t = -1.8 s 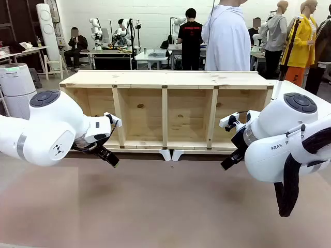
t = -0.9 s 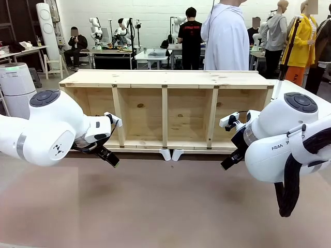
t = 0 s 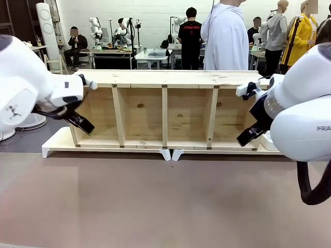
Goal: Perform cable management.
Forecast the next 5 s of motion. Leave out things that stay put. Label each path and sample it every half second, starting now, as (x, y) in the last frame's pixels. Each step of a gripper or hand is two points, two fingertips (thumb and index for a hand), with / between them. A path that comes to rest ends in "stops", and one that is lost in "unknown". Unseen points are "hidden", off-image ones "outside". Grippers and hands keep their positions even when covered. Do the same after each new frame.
black power cable with plug: hidden (297, 114) (297, 114) (297, 114) (294, 112) (216, 92) (103, 63) hidden hidden hidden hidden
hand on the left: outside outside outside outside outside (180, 65)/(181, 68) (110, 64)/(105, 66) outside outside outside outside
hand on the right: outside outside outside outside (255, 73)/(255, 76) (227, 68)/(223, 70) outside outside outside outside outside
robot's left gripper: (90, 130)/(71, 118) (63, 108)/(40, 97) (47, 103)/(22, 91) stops
robot's right gripper: (263, 130)/(242, 142) (292, 109)/(263, 120) (307, 100)/(273, 111) stops

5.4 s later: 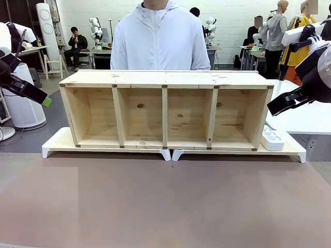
black power cable with plug: hidden hidden hidden (135, 170) (138, 176) (140, 181) stops
robot's right gripper: (307, 100)/(273, 111) (307, 100)/(273, 111) (307, 100)/(273, 111) (307, 100)/(273, 111) (307, 100)/(273, 111) (307, 100)/(273, 111) (302, 103)/(269, 114) (256, 118)/(231, 129) (214, 138)/(192, 149) (190, 152)/(170, 162) (170, 168)/(151, 176)

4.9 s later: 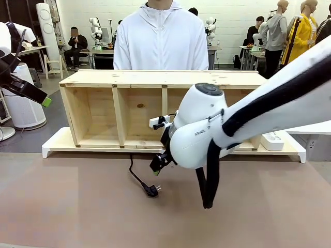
robot's right gripper: (173, 165)/(154, 174) (165, 175)/(147, 184) (160, 180)/(143, 191) (156, 183)/(144, 192) (154, 183)/(143, 192) (152, 184)/(144, 190) (149, 187)/(149, 187) (150, 186)/(148, 188) (150, 186)/(148, 188) (150, 186)/(148, 188) (150, 190)/(147, 192)

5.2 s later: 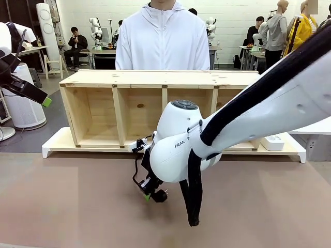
black power cable with plug: (140, 185) (150, 185) (160, 186) (170, 186) (186, 178) (203, 169) (221, 160) (243, 149) (250, 138) (250, 137) (246, 130)
robot's right gripper: (150, 195)/(147, 198) (164, 198)/(161, 200) (180, 201)/(175, 204) (183, 201)/(179, 204) (183, 202)/(178, 204) (205, 189)/(200, 191) (252, 173)/(246, 175) (297, 156)/(291, 157) (311, 134)/(305, 134) (315, 131)/(309, 132) (308, 118)/(303, 118)

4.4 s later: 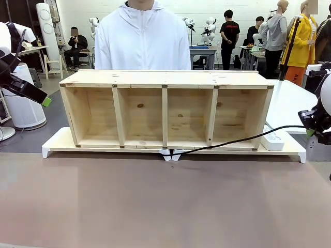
black power cable with plug: (251, 138) (247, 131) (245, 128) (245, 128) (243, 126) (242, 126) (240, 129) stops
robot's right gripper: (316, 133)/(310, 133) (308, 119)/(303, 119) (307, 117)/(302, 117) (306, 117)/(302, 117) (304, 109)/(299, 109) (303, 105)/(298, 105) (293, 101)/(289, 101) (289, 101)/(285, 102) stops

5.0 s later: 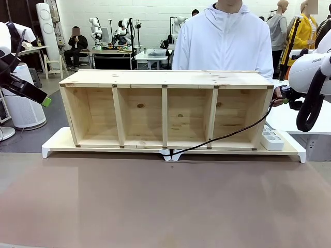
black power cable with plug: (238, 131) (239, 132) (239, 133) (239, 135) (240, 137) (244, 147) (247, 153) (250, 158) (253, 162) (257, 165) (262, 166)
hand on the right: (275, 98)/(273, 104) (273, 104)/(274, 109) (271, 109)/(275, 114) (271, 114)/(277, 118) (281, 116)/(286, 120) (288, 123)/(294, 126) outside outside outside outside (267, 119)/(269, 126)
robot's right gripper: (289, 102)/(285, 102) (296, 101)/(280, 101) (300, 100)/(277, 100) stops

